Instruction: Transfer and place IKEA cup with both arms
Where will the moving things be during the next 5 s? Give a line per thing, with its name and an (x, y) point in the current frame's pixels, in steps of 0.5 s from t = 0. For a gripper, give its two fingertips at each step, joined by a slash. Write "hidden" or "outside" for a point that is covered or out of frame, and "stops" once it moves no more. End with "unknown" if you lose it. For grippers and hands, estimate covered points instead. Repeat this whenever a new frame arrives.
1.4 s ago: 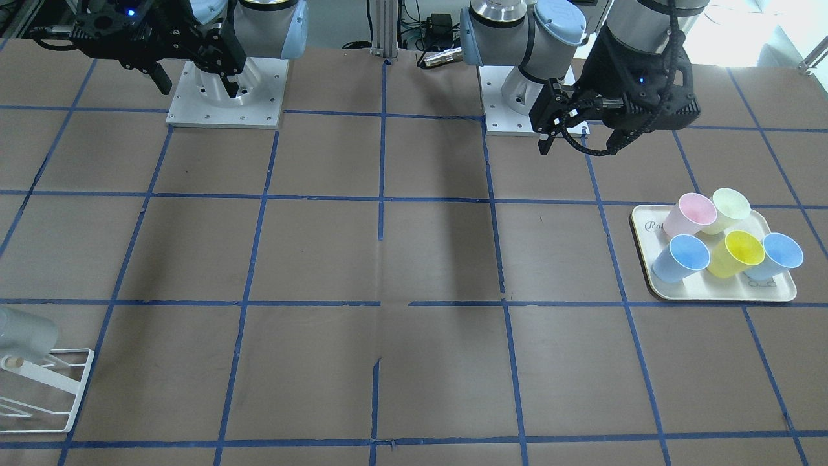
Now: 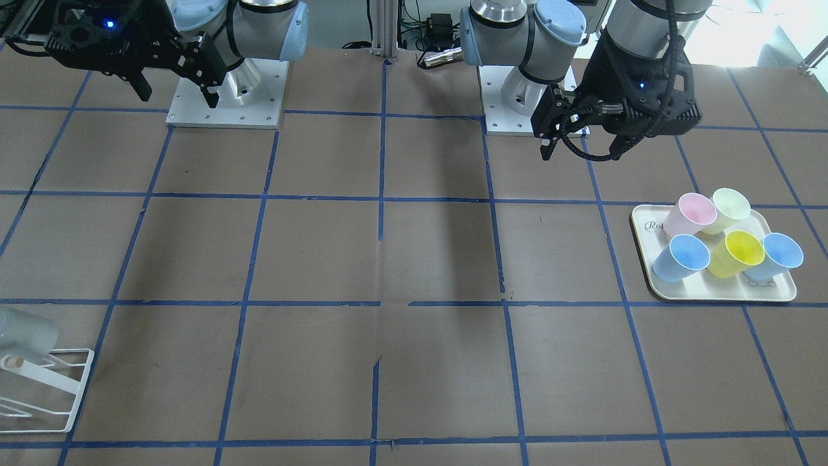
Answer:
robot's right gripper: (213, 105)/(152, 99) (174, 137)/(113, 128) (103, 175)/(39, 172) (61, 229)/outside (42, 267)/outside (29, 294)/outside (33, 310)/outside (40, 317)/outside (40, 320)/outside (43, 325)/outside (38, 327)/outside

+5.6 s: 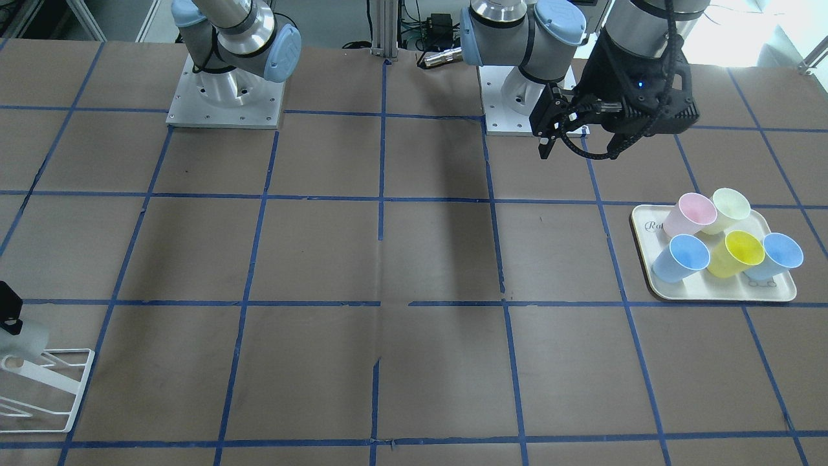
pale grey plastic cup: (14, 338) (7, 321) (23, 296) (102, 250) (180, 204) (222, 190) (262, 177) (292, 161) (315, 145) (335, 132) (354, 118)
robot's left gripper: (608, 155)/(545, 155) (609, 156)/(546, 156) (606, 157)/(544, 157) (581, 159)/(523, 151) (506, 160)/(473, 122) (445, 135)/(439, 77) (389, 104)/(396, 38) (382, 99)/(389, 22) (388, 109)/(394, 26) (388, 125)/(391, 43) (384, 129)/(386, 49)
robot's right gripper: (18, 329)/outside (0, 311)/outside outside (73, 221)/(35, 241) (168, 183)/(156, 214) (220, 176)/(223, 209) (244, 160)/(252, 190) (276, 144)/(282, 175) (296, 125)/(300, 157) (321, 110)/(323, 143) (346, 98)/(346, 133)

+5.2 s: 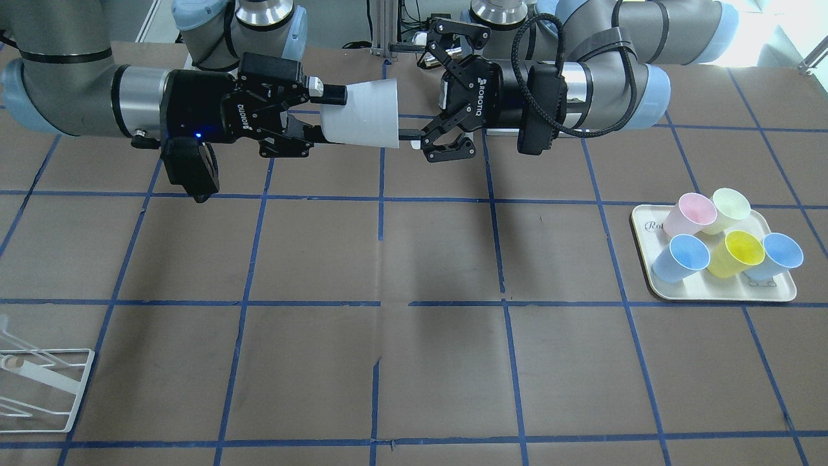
pale grey plastic cup: (361, 113) (365, 113) (369, 115) (373, 118) (393, 132) (457, 178) (533, 211) (649, 208) (765, 204) (801, 206) (797, 211)
robot's left gripper: (383, 131)/(384, 52) (381, 129)/(379, 58) (372, 107)/(371, 81) (371, 95)/(371, 90) (375, 102)/(374, 98) (426, 168)/(424, 166) (573, 211)/(570, 210) (696, 201)/(694, 200) (774, 189)/(771, 188) (801, 192)/(799, 192) (796, 208)/(794, 207)
robot's right gripper: (351, 96)/(350, 131) (353, 94)/(352, 129) (353, 94)/(352, 128) (346, 88)/(346, 134) (329, 92)/(331, 136) (253, 92)/(255, 135) (226, 99)/(201, 131) (178, 108)/(128, 113) (185, 122)/(125, 111) (221, 141)/(160, 131) (232, 140)/(173, 132)

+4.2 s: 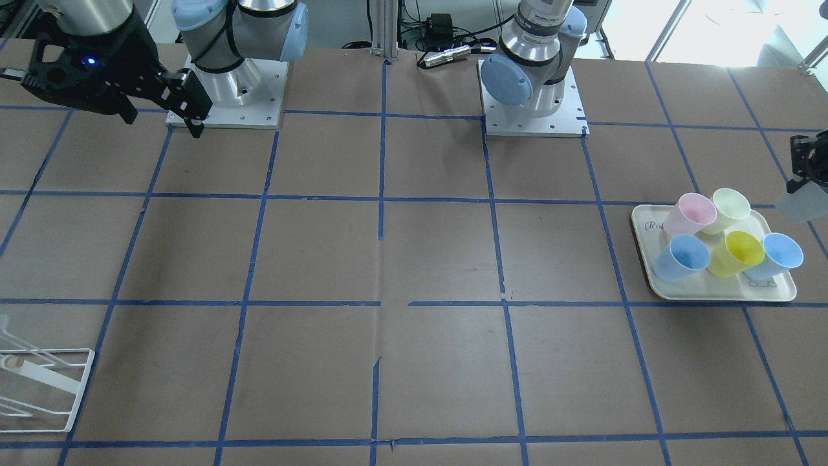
pale grey plastic cup: (805, 203) (800, 208) (795, 213) (789, 217) (777, 217) (766, 218) stops
robot's left gripper: (792, 190)/(790, 189) (798, 197)/(796, 196) (790, 211)/(788, 210) (777, 211)/(775, 210) (765, 210)/(764, 210) (770, 212)/(759, 209) (796, 210)/(759, 200) (795, 205)/(754, 195) (746, 190)/(701, 185) (677, 174)/(624, 179) (614, 150)/(558, 160)
robot's right gripper: (197, 133)/(136, 121) (226, 141)/(166, 132) (232, 138)/(172, 131) (226, 131)/(165, 124) (225, 129)/(164, 121) (225, 127)/(164, 120) (225, 125)/(164, 117) (224, 122)/(163, 114) (227, 115)/(165, 109) (227, 109)/(165, 107) (221, 109)/(158, 105)

